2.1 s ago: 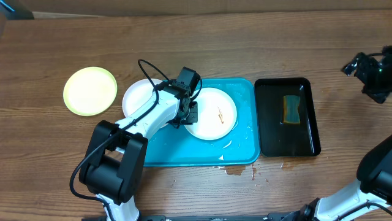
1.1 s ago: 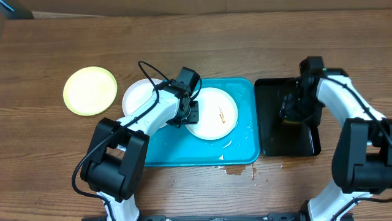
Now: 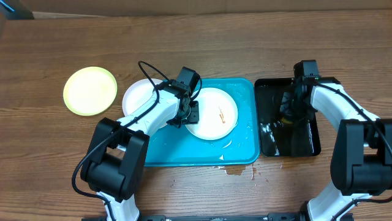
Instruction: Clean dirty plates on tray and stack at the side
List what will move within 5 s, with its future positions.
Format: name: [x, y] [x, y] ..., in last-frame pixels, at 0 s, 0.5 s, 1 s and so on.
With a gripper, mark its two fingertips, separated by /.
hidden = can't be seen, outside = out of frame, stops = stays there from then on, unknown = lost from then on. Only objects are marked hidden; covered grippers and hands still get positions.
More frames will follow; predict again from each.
white plate: [211, 114] [211, 114] [211, 114] [212, 114] [213, 114] [212, 116] [214, 118] [213, 120] stops
green and yellow sponge: [289, 112] [291, 111] [292, 112] [290, 114] [291, 118] [288, 113] [288, 113] [289, 114] [280, 115] [257, 119] [235, 123]
robot's left gripper: [181, 120]/[193, 119] [181, 118]/[194, 117] [179, 118]/[194, 117] [182, 118]/[188, 118] [186, 115]/[186, 115] [182, 117]/[191, 117] [182, 120]/[193, 120] [188, 120]/[188, 120] stops
robot's right gripper: [287, 113]/[292, 115] [280, 97]/[298, 102] [279, 100]/[299, 106] [290, 117]/[290, 117] [292, 118]/[292, 118] [290, 111]/[290, 111] [294, 110]/[294, 110] [294, 112]/[295, 112] [290, 111]/[290, 111] [241, 106]/[241, 106] [233, 119]/[235, 119]

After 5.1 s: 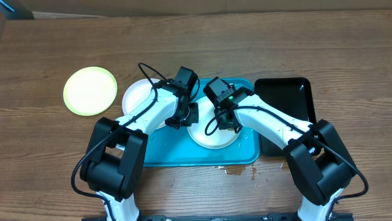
white plate: [214, 122] [214, 122] [214, 122] [214, 122] [214, 122] [214, 122] [216, 123] [218, 123] [220, 124] [209, 101] [240, 83]
green and yellow sponge: [230, 123] [230, 124] [230, 125] [233, 125] [246, 113] [258, 101] [269, 104] [280, 107] [290, 110] stops
robot's left gripper: [188, 123]/[188, 123] [188, 123]/[189, 123] [188, 123]/[189, 123] [188, 123]/[188, 123] [188, 123]/[189, 123] [186, 123]/[190, 123] [183, 123]/[194, 122] [182, 123]/[195, 122] [193, 125]/[193, 125] [182, 99]/[182, 99] [212, 78]/[213, 78]
robot's right gripper: [233, 119]/[236, 119] [233, 118]/[236, 118] [234, 120]/[235, 119] [228, 127]/[229, 126] [215, 124]/[215, 124] [264, 103]/[265, 103] [283, 110]/[297, 114] [301, 72]/[329, 84] [338, 75]/[364, 94] stops

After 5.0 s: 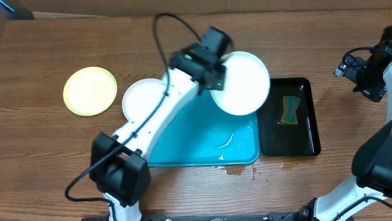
white plate: [240, 83] [275, 86] [295, 86] [286, 83] [221, 69] [161, 67] [129, 77] [98, 88] [90, 90] stops
robot's left gripper: [212, 78]/[213, 78] [262, 87]/[262, 87] [279, 79]/[279, 79] [271, 81]/[271, 81] [195, 66]/[195, 67] [81, 88]/[81, 88] [66, 104]/[66, 104] [79, 115]/[92, 100] [119, 105]/[136, 98] [117, 106]/[133, 100] [128, 110]/[129, 110]

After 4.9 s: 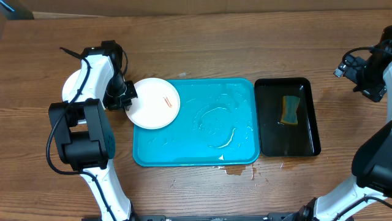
pale pink plate: [153, 103] [170, 103] [206, 116] [207, 117] [207, 117] [207, 117] [207, 117] [207, 116] [208, 114] [209, 112] [209, 111]
robot's left gripper: [127, 110]/[128, 109] [146, 110]/[146, 110] [178, 115]/[181, 115] [174, 113]/[186, 114] [181, 114]/[183, 114] [181, 114]/[183, 115] [180, 114]/[184, 115] [180, 114]/[184, 115] [179, 114]/[184, 115] [179, 111]/[187, 111] [184, 110]/[184, 110]
robot's right gripper: [338, 75]/[364, 94] [338, 75]/[364, 94] [338, 75]/[364, 94] [338, 75]/[364, 94] [302, 93]/[319, 103] [283, 111]/[304, 116] [283, 117]/[302, 123] [285, 104]/[293, 106] [284, 112]/[296, 115] [293, 113]/[293, 113] [290, 113]/[290, 113]

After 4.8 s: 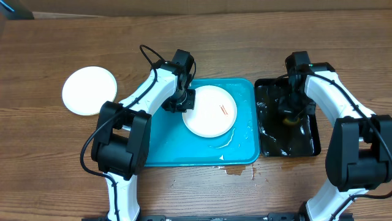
green and yellow sponge: [292, 115] [287, 107] [271, 103] [239, 107] [227, 109] [227, 110] [226, 111] [224, 115] [218, 122] [239, 116] [281, 101]
robot's right gripper: [293, 114]/[293, 114] [290, 116]/[290, 116] [252, 87]/[252, 87] [226, 101]/[227, 101] [226, 101]/[233, 99] [224, 102]/[231, 99] [229, 105]/[229, 105] [227, 112]/[227, 112] [214, 123]/[214, 123] [230, 100]/[230, 100] [285, 99]/[285, 99]

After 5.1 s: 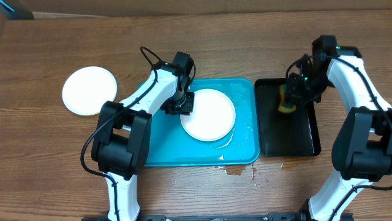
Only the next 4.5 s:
pale pink plate: [208, 115] [207, 115] [208, 87] [254, 74] [289, 84] [299, 77] [280, 79] [254, 87] [171, 59] [89, 66]
robot's left gripper: [178, 113]/[187, 114] [181, 114]/[181, 114] [181, 82]/[181, 82] [227, 67]/[227, 67] [276, 74]/[276, 74] [291, 65]/[291, 65] [281, 65]/[281, 65] [232, 70]/[232, 70] [140, 58]/[140, 58] [60, 82]/[60, 81]
robot's right gripper: [287, 101]/[288, 101] [286, 89]/[303, 97] [327, 79]/[348, 99] [332, 79]/[353, 99] stops

